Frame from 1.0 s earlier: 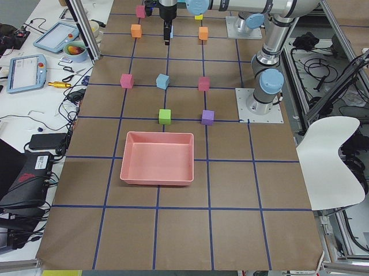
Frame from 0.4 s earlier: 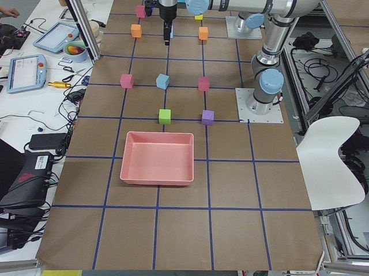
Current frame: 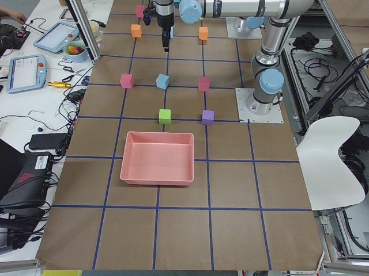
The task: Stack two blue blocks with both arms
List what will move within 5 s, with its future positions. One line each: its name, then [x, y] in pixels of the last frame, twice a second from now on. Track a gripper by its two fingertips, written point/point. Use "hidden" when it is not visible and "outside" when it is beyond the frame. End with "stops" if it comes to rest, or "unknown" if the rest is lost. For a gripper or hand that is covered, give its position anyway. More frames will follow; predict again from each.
light blue block: [163, 81] [163, 81] [163, 81] [163, 81] [163, 81] [163, 81] [163, 82] [164, 82] [160, 79] [157, 75] [150, 67]
light blue block: [169, 32] hidden hidden hidden hidden hidden hidden [135, 53] stops
left gripper: outside outside [161, 20]/[161, 17] [158, 23]/[158, 20] [154, 26]/[154, 23] [147, 34]/[147, 31] [139, 43]/[140, 39] [132, 52]/[132, 48] [129, 46]/[130, 42] [127, 39]/[128, 35] [128, 22]/[129, 19]
right gripper: [166, 52]/[166, 47] [163, 69]/[163, 64] [162, 79]/[163, 74] [161, 81]/[163, 76] [159, 83]/[163, 79] [160, 84]/[163, 79] [161, 84]/[164, 79] [162, 84]/[164, 79] [159, 80]/[161, 75] [155, 76]/[157, 71] [149, 68]/[151, 63]

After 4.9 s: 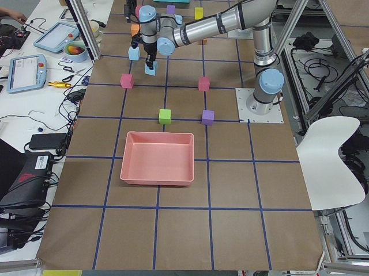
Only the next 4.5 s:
light blue block: [151, 68] [145, 58] [138, 47] [135, 43] [134, 44] stops
right gripper: [150, 70]/[152, 64] [144, 59]/[146, 54] [139, 49]/[139, 44] [135, 44]/[136, 40] [134, 46]/[135, 41] [133, 47]/[133, 42] [133, 49]/[133, 41] [141, 45]/[141, 38] [149, 41]/[149, 35] [158, 37]/[158, 32]

